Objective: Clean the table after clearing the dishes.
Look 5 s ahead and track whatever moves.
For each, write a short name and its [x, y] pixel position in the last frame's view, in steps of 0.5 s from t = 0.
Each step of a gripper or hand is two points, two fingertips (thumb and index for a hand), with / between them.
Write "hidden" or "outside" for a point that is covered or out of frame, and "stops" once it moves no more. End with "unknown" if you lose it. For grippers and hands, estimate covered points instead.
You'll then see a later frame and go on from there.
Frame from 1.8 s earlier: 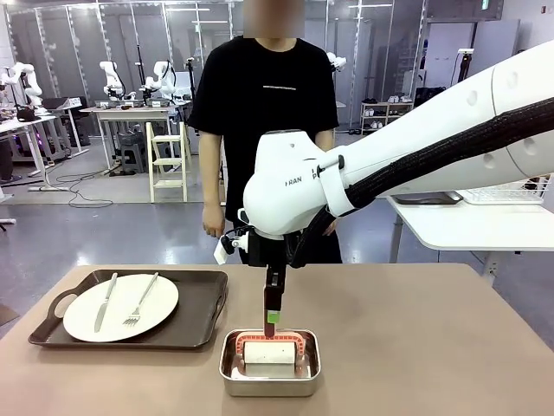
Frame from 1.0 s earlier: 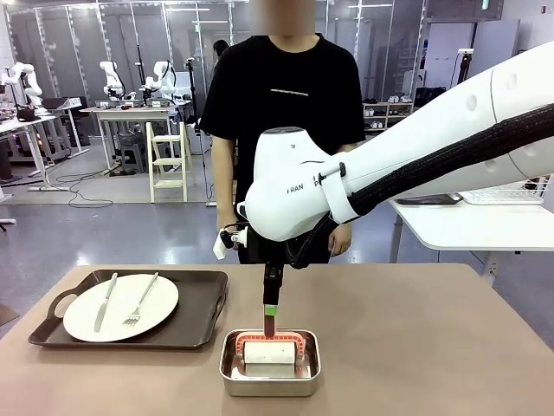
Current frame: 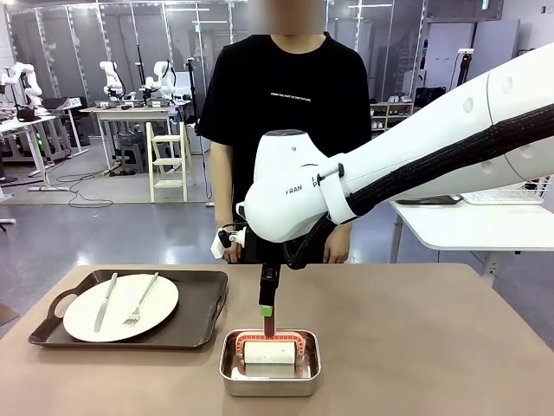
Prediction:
dark brown tray: [134, 309] [134, 309] [134, 309] [134, 309] [134, 309] [134, 309] [134, 309] [134, 309] [134, 309] [151, 301] [211, 277]
white plate: [121, 308] [121, 308] [121, 308] [121, 308] [121, 308] [121, 308] [121, 308] [121, 308] [121, 308] [137, 300] [196, 276]
silver knife: [106, 302] [106, 302] [106, 302] [106, 302] [106, 302] [106, 302] [106, 302] [106, 302] [106, 302] [121, 295] [179, 273]
silver fork: [141, 301] [141, 301] [141, 301] [141, 301] [141, 301] [141, 301] [141, 301] [141, 301] [141, 301] [156, 293] [210, 269]
hand on the left: [239, 258]/[235, 263] [227, 259]/[223, 264] [222, 259]/[217, 264] [215, 259]/[210, 264] [197, 258]/[193, 264] [181, 259]/[175, 264] [181, 259]/[175, 264] [155, 257]/[148, 264] [113, 266]/[118, 264] [111, 267]/[122, 259] [162, 253]/[170, 248]
hand on the right: [325, 259]/[331, 264] [318, 259]/[323, 265] [312, 259]/[317, 265] [310, 259]/[315, 265] [301, 259]/[306, 266] [291, 259]/[296, 266] [284, 259]/[289, 266] [269, 255]/[274, 262] [236, 266]/[244, 274] [233, 266]/[242, 274] [272, 245]/[282, 253]
robot's right gripper: [272, 287]/[265, 315] [272, 286]/[266, 314] [274, 276]/[268, 303] [303, 244]/[292, 266] [364, 252]/[346, 270] [347, 248]/[330, 267] [348, 248]/[331, 267] [348, 248]/[331, 267] [348, 247]/[331, 264] [414, 205]/[426, 187] [537, 235]/outside

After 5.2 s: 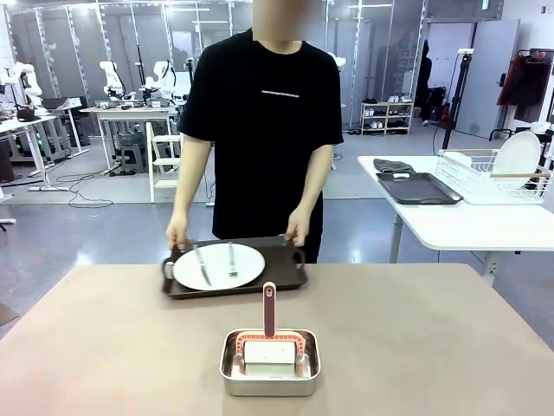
dark brown tray: [235, 267] [324, 233] [413, 199] [414, 180] [417, 184] [420, 188] stops
white plate: [219, 266] [315, 234] [411, 202] [412, 180] [416, 183] [419, 187] stops
silver knife: [203, 264] [304, 236] [405, 207] [411, 184] [415, 186] [419, 191] [419, 192] [419, 192] [419, 192] [419, 192] [416, 156]
silver fork: [232, 260] [320, 229] [409, 198] [408, 177] [414, 180] [418, 185] stops
gray cloth: [393, 166] [393, 166] [393, 166] [393, 166] [393, 166] [393, 166] [393, 166] [393, 166] [395, 166] [396, 160] [400, 144]
hand on the left: [182, 247]/[190, 244] [276, 232]/[279, 234] [370, 218]/[369, 224] [397, 194]/[393, 199] [401, 192]/[397, 197] [409, 192]/[403, 199] [384, 212]/[378, 218] [365, 216]/[358, 222] [390, 192]/[384, 199] [415, 186]/[410, 192] [415, 159]/[413, 165]
hand on the right: [288, 237]/[298, 244] [335, 208]/[336, 215] [381, 179]/[375, 185] [368, 161]/[364, 168] [378, 160]/[374, 166] [384, 164]/[380, 170] [371, 168]/[366, 174] [368, 162]/[363, 167] outside [389, 152]/[392, 158] [391, 139]/[396, 144]
robot's left gripper: outside outside outside outside outside outside/[4, 240] [44, 283]/[68, 268] [71, 308]/[95, 281] [73, 306]/[97, 279] [179, 287]/[195, 259] [232, 271]/[244, 245]

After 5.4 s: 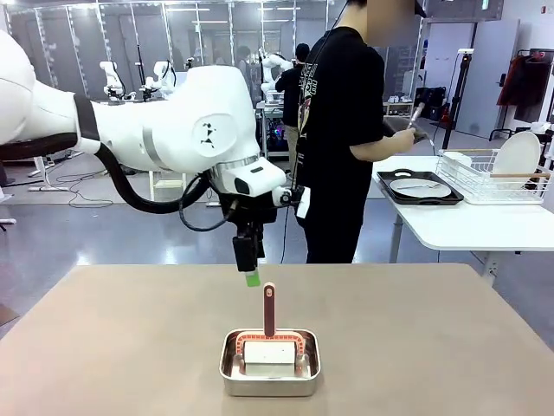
pink lint roller: [270, 329] [270, 329] [270, 329] [270, 329] [270, 329] [270, 329] [270, 329] [270, 324] [268, 309] [249, 287] [213, 271]
silver knife: [414, 120] [411, 126] [408, 131] [408, 132] [412, 136] [429, 136] [451, 139] [462, 143] hidden hidden hidden
silver fork: [419, 186] [419, 186] [419, 186] [419, 186] [419, 186] [419, 186] [419, 186] [419, 186] [419, 186] [416, 179] [410, 163]
gray cloth: [404, 131] [408, 130] [412, 130] [407, 133] [400, 141] [396, 143] [391, 142] [387, 140] hidden [389, 144] [394, 148]
hand on the left: [412, 131]/[414, 137] [405, 133]/[406, 139] [397, 134]/[397, 140] [399, 134]/[399, 140] [409, 132]/[410, 139] [430, 130]/[432, 136] [454, 127]/[453, 134] [463, 138]/[460, 146] [440, 169]/[436, 175] [415, 177]/[410, 182] [411, 157]/[408, 165]
hand on the right: [394, 126]/[401, 131] [398, 124]/[406, 129] [403, 123]/[411, 127] [399, 124]/[407, 128] [392, 129]/[400, 133] [386, 131]/[393, 137] [383, 135]/[389, 140] [383, 138]/[387, 142] outside outside [388, 142]/[395, 146]
robot's left gripper: [255, 282]/[261, 256] [266, 296]/[268, 270] [269, 308]/[270, 283] [270, 320]/[272, 294] [271, 324]/[273, 298] [270, 322]/[272, 306] [271, 317]/[272, 314] [272, 317]/[272, 314] [269, 294]/[270, 288] [258, 271]/[257, 267] [198, 251]/[194, 249]

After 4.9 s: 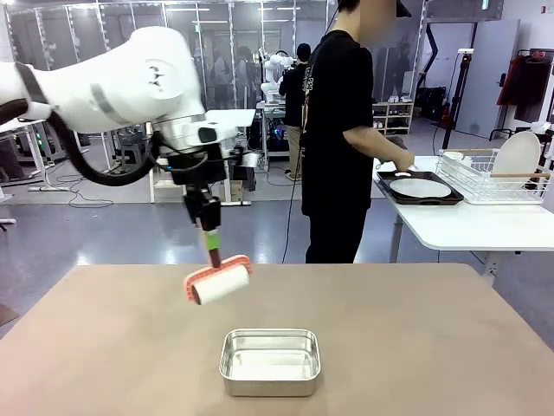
pink lint roller: [216, 268] [200, 282] [194, 292] [196, 296] [199, 301] [198, 306] [177, 307] [145, 308] [103, 307] [61, 306] [45, 291]
white plate: [420, 188] [420, 188] [420, 188] [420, 188] [420, 188] [420, 188] [420, 188] [420, 188] [420, 188] [420, 188] [415, 173]
silver fork: [411, 166] [404, 151] [402, 142] [404, 138] [406, 140] [415, 142] [451, 131] [460, 138] [453, 150] hidden hidden
gray cloth: [392, 148] [400, 147] [406, 145] [406, 142] [400, 141] [392, 146] [386, 141] [384, 140] [386, 144] [392, 153] [399, 146]
hand on the left: [413, 159]/[410, 167] [402, 146]/[400, 154] [397, 137]/[400, 142] [400, 133]/[405, 137] [403, 136]/[404, 142] [414, 136]/[415, 142] [453, 122]/[451, 128] [464, 124]/[463, 132] [452, 148]/[451, 156] [433, 181]/[439, 187] [425, 172]/[426, 179]
hand on the right: [387, 143]/[394, 147] [392, 137]/[401, 142] [397, 133]/[406, 138] [398, 131]/[406, 135] [392, 130]/[400, 134] [383, 133]/[391, 139] [379, 138]/[385, 142] [379, 138]/[385, 142] outside [384, 148]/[391, 153] [390, 139]/[397, 143]
robot's left gripper: [211, 247]/[207, 245] [188, 266]/[181, 265] [190, 269]/[182, 269] [194, 276]/[186, 278] [196, 281]/[188, 283] [195, 287]/[187, 289] [175, 289]/[167, 291] [142, 290]/[134, 292] [96, 289]/[88, 291] [60, 289]/[51, 290] [37, 286]/[27, 286]

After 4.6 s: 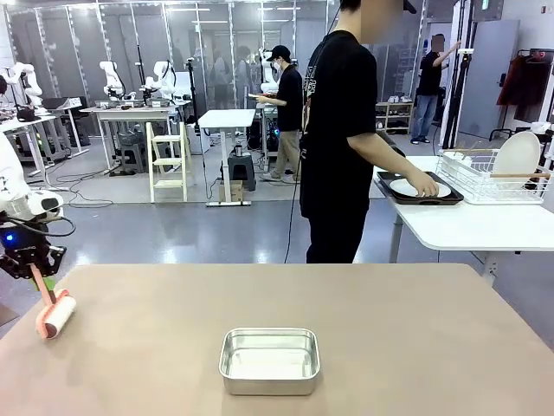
pink lint roller: [53, 306] [43, 288] [36, 273] [38, 268] [41, 270] [41, 270] [83, 251] [150, 241] [207, 264] [250, 298] [268, 314]
white plate: [420, 188] [414, 169] [408, 155] [413, 148] [420, 144] [403, 147] [412, 148] [404, 144] [419, 131] [467, 111] [500, 126]
gray cloth: [393, 155] [401, 144] [413, 142] [415, 150] [408, 146] [418, 141] [399, 149] [409, 143] [396, 150] [388, 158] [388, 167]
hand on the left: [429, 187]/[436, 193] [423, 169]/[423, 176] [417, 153]/[412, 161] [417, 145]/[411, 153] [417, 142]/[412, 150] [405, 143]/[402, 151] [412, 142]/[408, 151] [408, 139]/[405, 147] [423, 129]/[419, 136] [464, 111]/[460, 120] [505, 108]/[505, 121]
hand on the right: [384, 148]/[391, 153] [391, 136]/[398, 141] [400, 135]/[408, 139] [402, 141]/[412, 145] [395, 137]/[405, 141] [396, 135]/[407, 139] [386, 138]/[395, 143] [389, 133]/[400, 138] [382, 138]/[390, 144] [380, 152]/[387, 156] [382, 162]/[388, 166]
robot's left gripper: [52, 288]/[43, 289] [37, 281]/[27, 281] [32, 248]/[22, 249] [38, 249]/[27, 250] [38, 251]/[27, 251] [38, 251]/[27, 251] [83, 227]/[74, 225] [147, 219]/[142, 215] [201, 248]/[200, 242] [250, 285]/[250, 278] [269, 304]/[271, 296]

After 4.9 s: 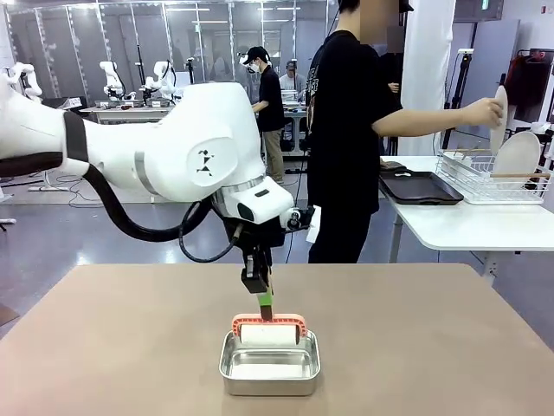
pink lint roller: [268, 313] [266, 318] [267, 324] stops
white plate: [499, 120] [505, 146] [504, 160] stops
hand on the left: [501, 105]/[501, 118] [518, 118]/[518, 136] [513, 136]/[511, 153] [452, 175]/[448, 187] [401, 196]/[396, 206] [356, 205]/[350, 214] [305, 222]/[299, 229] [253, 241]/[249, 248] [235, 248]/[230, 255] [243, 256]/[238, 262] [225, 259]/[219, 266]
hand on the right: [382, 162]/[388, 166] outside outside outside outside outside [351, 208]/[353, 215] [339, 229]/[341, 238] [330, 248]/[334, 257] [335, 259]/[340, 265] [320, 259]/[325, 266]
robot's left gripper: [267, 300]/[269, 293] [267, 311]/[269, 304] [270, 318]/[271, 311] [271, 320]/[271, 313] [272, 319]/[274, 300] [274, 307]/[276, 284] [265, 286]/[268, 262] [251, 264]/[252, 241] [252, 267]/[254, 244] [253, 266]/[254, 243] [250, 261]/[249, 239]

